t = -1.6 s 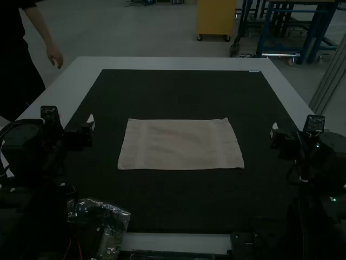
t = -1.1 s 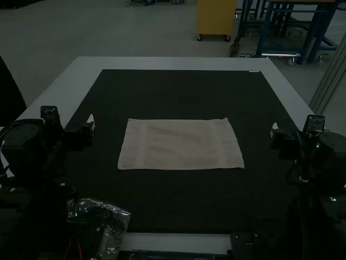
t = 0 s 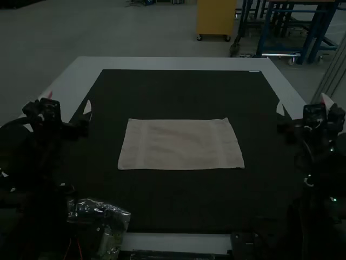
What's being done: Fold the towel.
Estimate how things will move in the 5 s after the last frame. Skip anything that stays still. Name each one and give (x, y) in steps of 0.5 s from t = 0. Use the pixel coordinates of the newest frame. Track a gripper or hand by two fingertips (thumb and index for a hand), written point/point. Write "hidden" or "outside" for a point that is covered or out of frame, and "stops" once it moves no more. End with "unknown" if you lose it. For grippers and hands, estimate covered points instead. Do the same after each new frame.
robot's left gripper: (51, 97)/(87, 103) (51, 64)/(85, 66) (91, 104)/(114, 104) (105, 127)/(125, 126) (110, 127)/(128, 126) (114, 127)/(132, 128) (114, 128)/(131, 129) (126, 130)/(126, 130) (126, 124)/(126, 124) (124, 122)/(124, 122) (122, 122)/(122, 122)
robot's right gripper: (283, 105)/(323, 96) (292, 58)/(331, 53) (260, 104)/(285, 104) (239, 120)/(260, 118) (226, 123)/(245, 120) (222, 127)/(241, 125) (218, 130)/(236, 126) (227, 127)/(227, 127) (229, 124)/(229, 124) (232, 115)/(232, 115) (236, 122)/(236, 122)

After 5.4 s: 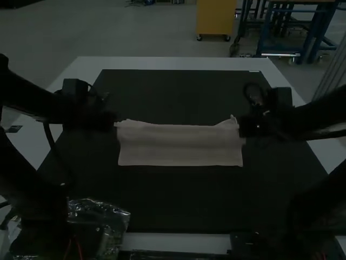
beige towel: (181, 144) (181, 151) (180, 155) (180, 155) (180, 155) (181, 155) (183, 153) (177, 152) (171, 151) (166, 152) (162, 153)
human hand: outside outside outside outside outside outside (2, 55)/(4, 56) (12, 57)/(15, 60) (22, 60)/(26, 63) (25, 64)/(30, 67) (18, 70)/(24, 74)
robot's left gripper: (119, 125)/(119, 125) (121, 136)/(121, 136) (116, 150)/(122, 151) (102, 137)/(123, 139) (102, 134)/(124, 136) (103, 134)/(124, 135) (103, 133)/(124, 134) (103, 129)/(124, 131) (103, 126)/(124, 128) (103, 124)/(124, 126) (92, 127)/(114, 128)
robot's right gripper: (239, 125)/(239, 125) (243, 141)/(243, 141) (240, 150)/(250, 148) (235, 151)/(254, 147) (232, 155)/(251, 151) (233, 154)/(237, 153) (242, 140)/(242, 140) (213, 136)/(213, 136) (187, 141)/(187, 141) (163, 141)/(163, 141) (151, 146)/(151, 146)

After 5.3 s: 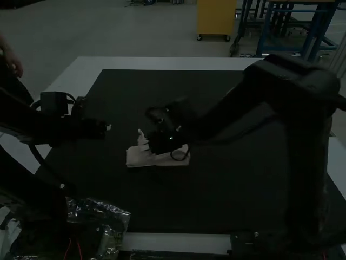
human hand: (14, 73)/(19, 77) (43, 76)/(44, 81) (53, 79)/(56, 81) (54, 79)/(58, 81) (54, 79)/(58, 81) (54, 79)/(58, 81) outside outside outside outside outside
robot's left gripper: (87, 126)/(109, 126) (84, 123)/(108, 124) (84, 123)/(107, 124) (84, 123)/(107, 124) (84, 124)/(107, 124) (84, 122)/(107, 122) (98, 73)/(122, 73) (78, 42)/(107, 42) (5, 25)/(50, 32) (47, 68)/(83, 73) (66, 115)/(96, 114)
robot's right gripper: (143, 150)/(147, 149) (128, 147)/(138, 144) (143, 133)/(143, 133) (147, 146)/(147, 146) (145, 151)/(145, 151) (147, 146)/(147, 146) (179, 57)/(184, 58) outside outside (312, 57)/outside (274, 100)/(306, 98)

